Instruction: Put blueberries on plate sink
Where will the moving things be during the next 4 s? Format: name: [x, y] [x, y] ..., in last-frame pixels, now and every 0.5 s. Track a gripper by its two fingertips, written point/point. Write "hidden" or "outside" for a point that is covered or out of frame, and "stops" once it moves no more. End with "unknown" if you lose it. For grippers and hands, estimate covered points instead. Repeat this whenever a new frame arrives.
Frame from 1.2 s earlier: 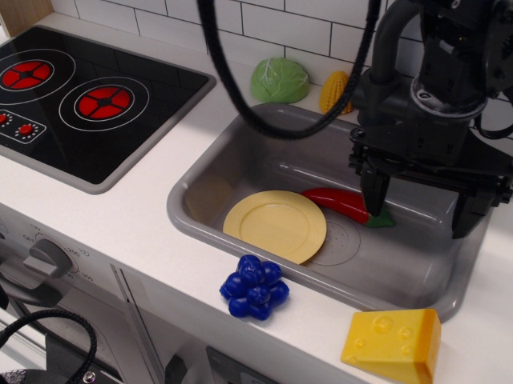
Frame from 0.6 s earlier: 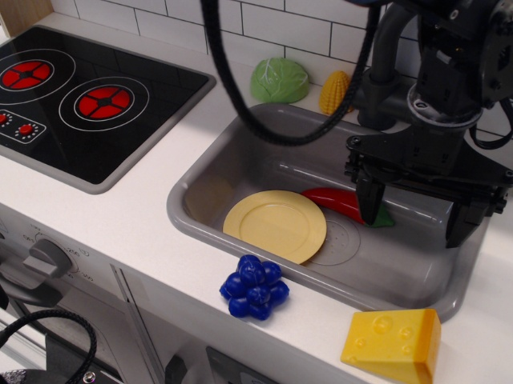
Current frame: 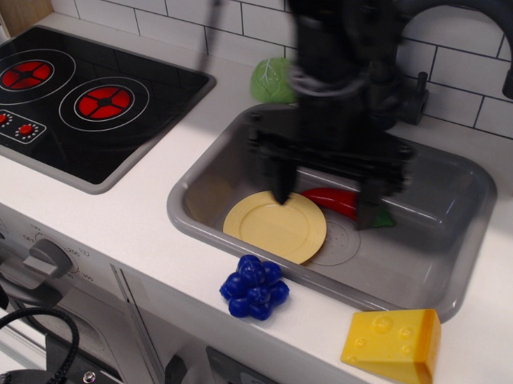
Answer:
blue toy blueberry cluster: [254, 288] [254, 288] [254, 288] [254, 288] [254, 289] [259, 286] [278, 260] [293, 234] [296, 221]
black robot gripper: [281, 203]/[364, 227] [226, 222]/[297, 256] [204, 238]/[272, 274] [208, 275]/[277, 312] [218, 280]/[279, 311] [237, 273]/[282, 296] [256, 248]/[302, 266] [271, 224]/[317, 238] [273, 212]/[318, 224]

